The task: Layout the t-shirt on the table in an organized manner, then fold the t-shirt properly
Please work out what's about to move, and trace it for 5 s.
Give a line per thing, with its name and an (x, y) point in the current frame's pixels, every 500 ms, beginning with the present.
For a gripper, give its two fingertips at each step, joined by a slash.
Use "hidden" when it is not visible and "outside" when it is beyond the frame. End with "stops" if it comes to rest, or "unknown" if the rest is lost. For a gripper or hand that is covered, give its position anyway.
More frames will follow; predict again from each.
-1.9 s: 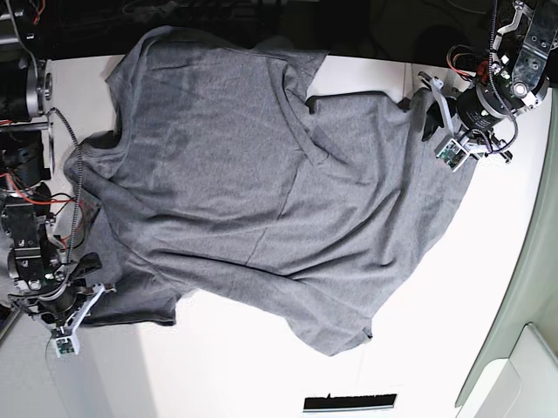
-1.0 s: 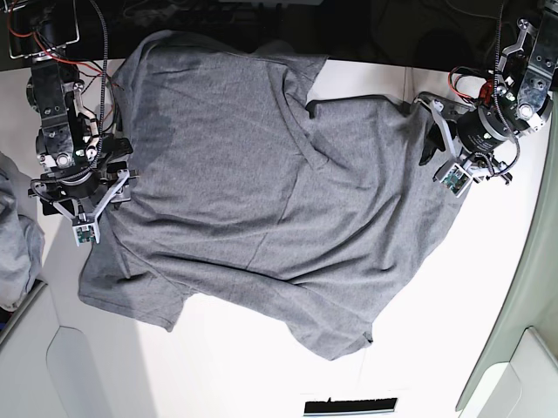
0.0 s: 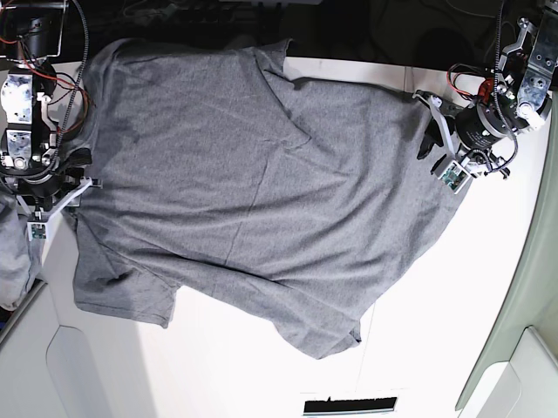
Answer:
grey t-shirt: (253, 187) (253, 187) (247, 187) (242, 187) (239, 188) (238, 189) (234, 203) (231, 214) stops
robot's left gripper: (423, 167)/(407, 153) (438, 185)/(421, 172) (450, 164)/(434, 153) (438, 158)/(423, 149) (427, 159)/(412, 148) (410, 162)/(405, 158) (402, 172)/(400, 171) (402, 188)/(393, 185) (436, 177)/(419, 168) (469, 161)/(446, 153) (433, 155)/(415, 150)
robot's right gripper: (74, 215)/(55, 215) (79, 212)/(78, 212) (110, 120)/(109, 120) (82, 200)/(82, 200) (86, 227)/(86, 227) (103, 133)/(103, 133) (93, 159)/(93, 159) (89, 184)/(89, 184) (63, 123)/(52, 121) (82, 101)/(64, 97) (130, 102)/(116, 100)

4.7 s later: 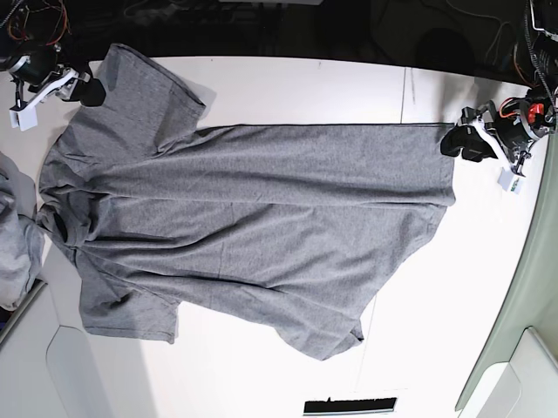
grey t-shirt: (231, 214) (231, 212) (234, 187) (235, 176) (242, 181) (227, 203) (222, 211) stops
robot's left gripper: (457, 156)/(435, 148) (425, 151)/(424, 151) (448, 144)/(447, 144) (480, 137)/(480, 137) (506, 173)/(505, 173) (452, 221)/(451, 220) (431, 222)/(429, 221) (472, 232)/(455, 226) (462, 225)/(438, 218) (449, 212)/(424, 203) (420, 202)/(418, 201)
robot's right gripper: (103, 101)/(85, 97) (122, 99)/(121, 98) (85, 74)/(85, 74) (49, 48)/(48, 48) (40, 66)/(39, 66) (41, 123)/(40, 123) (80, 145)/(79, 145) (59, 144)/(42, 140) (34, 108)/(14, 98) (87, 108)/(64, 101) (75, 108)/(74, 108)

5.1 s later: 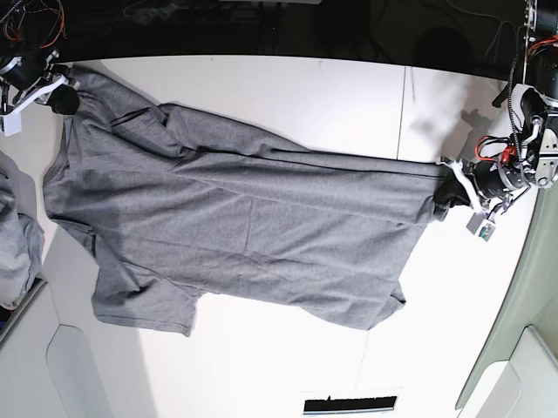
grey t-shirt: (226, 212) (245, 202) (260, 182) (260, 182) (260, 182) (260, 182) (260, 182) (260, 182) (262, 182) (264, 170) (259, 152)
robot's left gripper: (433, 200)/(431, 199) (442, 156)/(440, 155) (454, 111)/(452, 110) (461, 113)/(445, 106) (475, 182)/(455, 171) (462, 223)/(441, 215) (446, 256)/(426, 257) (432, 251)/(417, 252) (428, 263)/(427, 263) (447, 237)/(446, 236) (435, 185)/(434, 184)
robot's right gripper: (73, 113)/(72, 113) (73, 133)/(72, 133) (74, 132)/(74, 132) (70, 144)/(59, 143) (37, 176)/(20, 171) (41, 225)/(23, 216) (88, 257)/(66, 251) (138, 251)/(120, 248) (121, 262)/(120, 262) (96, 239)/(95, 239) (115, 188)/(96, 191)

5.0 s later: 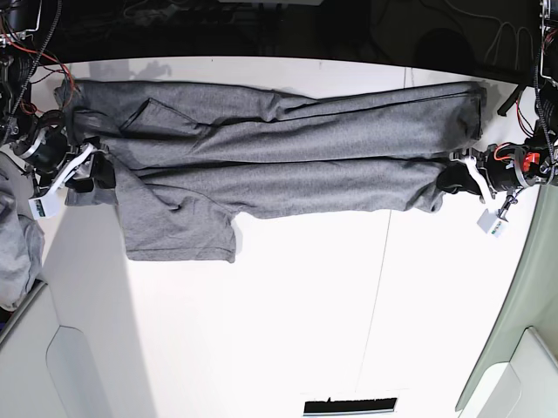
grey t-shirt: (259, 152) (259, 151) (261, 151) (264, 147) (268, 144) (269, 142) (269, 141) (266, 142) (252, 151) (249, 157) (251, 163)
robot's left gripper: (435, 185)/(434, 184) (435, 184)/(433, 183) (434, 186)/(433, 185) (438, 192)/(437, 191) (441, 179)/(439, 179) (453, 159)/(438, 150) (496, 149)/(480, 150) (460, 141)/(444, 147) (434, 165)/(415, 168) (413, 188)/(404, 189) (428, 203)/(425, 203)
robot's right gripper: (115, 188)/(96, 191) (122, 254)/(99, 252) (158, 243)/(148, 241) (169, 246)/(169, 246) (167, 151)/(166, 151) (174, 144)/(157, 151) (171, 181)/(153, 188) (189, 178)/(171, 186) (196, 173)/(177, 182) (189, 157)/(178, 161) (184, 166)/(183, 166)

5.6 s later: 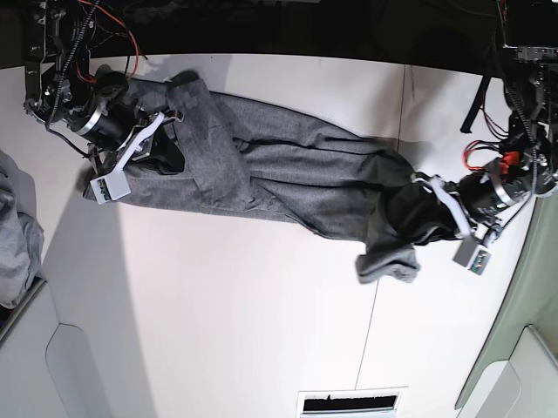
grey t-shirt: (252, 169) (223, 159) (221, 156) (226, 159) (211, 169) (197, 180) (196, 188) (242, 182) (245, 179) (246, 180) (258, 180)
robot's left gripper: (401, 239)/(398, 238) (304, 214)/(288, 203) (306, 219)/(278, 201) (372, 218)/(345, 202) (384, 205)/(356, 193) (401, 203)/(374, 195) (347, 171)/(320, 161) (347, 171)/(320, 161) (362, 205)/(359, 203) (233, 153)/(232, 152) (285, 173)/(284, 172)
robot's right gripper: (183, 174)/(182, 175) (131, 189)/(115, 190) (95, 188)/(68, 184) (116, 150)/(95, 143) (145, 165)/(143, 165) (67, 192)/(65, 191) (193, 229)/(190, 230) (330, 178)/(303, 205) (237, 288)/(237, 288) (231, 281)/(231, 281) (223, 233)/(223, 233)

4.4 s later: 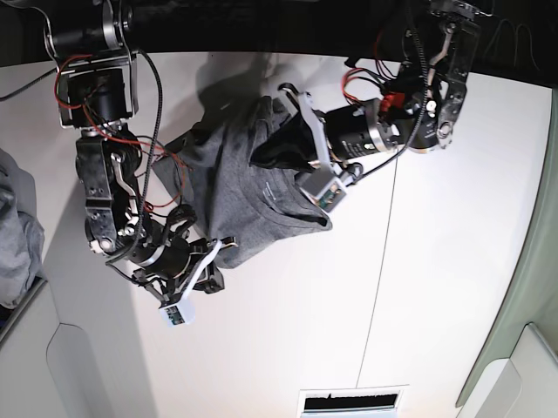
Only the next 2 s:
grey t-shirt: (244, 180) (255, 180) (279, 186) (292, 190) (292, 190)
robot's left gripper: (253, 161)/(252, 160) (269, 156)/(268, 155) (313, 240)/(312, 240) (336, 263)/(335, 263) (380, 103)/(379, 102)
robot's right gripper: (222, 294)/(222, 294) (232, 236)/(232, 236) (244, 174)/(244, 174) (211, 196)/(211, 196) (193, 123)/(193, 123)

